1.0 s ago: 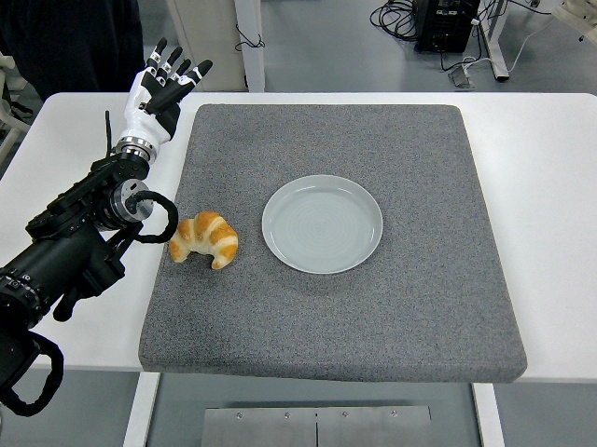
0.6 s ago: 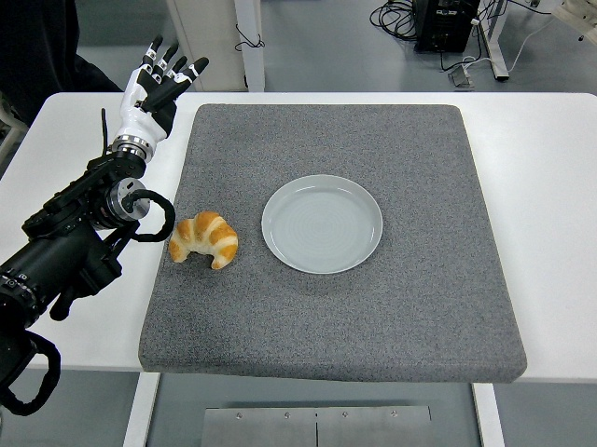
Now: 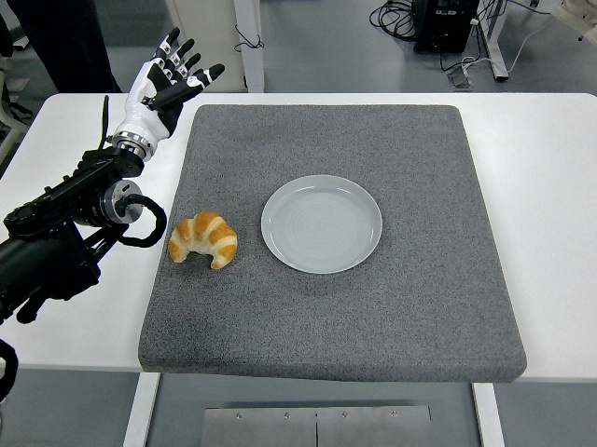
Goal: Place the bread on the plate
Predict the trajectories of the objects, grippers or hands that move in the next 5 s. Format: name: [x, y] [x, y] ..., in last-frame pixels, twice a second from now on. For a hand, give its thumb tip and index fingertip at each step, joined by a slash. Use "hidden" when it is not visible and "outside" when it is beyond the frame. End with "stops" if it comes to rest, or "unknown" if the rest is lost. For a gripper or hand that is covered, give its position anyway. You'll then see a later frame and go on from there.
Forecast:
golden croissant: [204, 238] [204, 238] [204, 238] [204, 238] [204, 238] [204, 238] [204, 238] [204, 237] [204, 213] [205, 136] [241, 116]
black and white robot hand: [223, 67]/[177, 30] [239, 112]/[206, 39] [236, 174]/[233, 86] [211, 217]/[231, 131] [194, 242]/[228, 161] [198, 264]/[238, 188] [205, 265]/[245, 197] [213, 257]/[247, 214] [213, 232]/[239, 206] [214, 156]/[243, 127] [250, 138]/[280, 108]

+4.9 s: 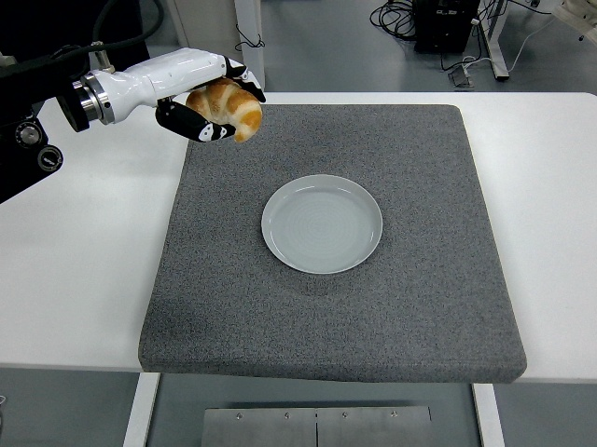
golden croissant: [225, 109] [298, 143] [324, 161] [322, 187] [321, 208] [320, 217] stops
black and white robot hand: [234, 130]/[264, 100] [306, 165]/[339, 138] [333, 181]/[364, 155] [330, 205]/[360, 180] [329, 224]/[357, 201] [328, 233]/[356, 210] [328, 239]/[362, 204] [324, 248]/[368, 190] [325, 223]/[363, 144] [313, 155]/[322, 65] [270, 87]/[243, 12]

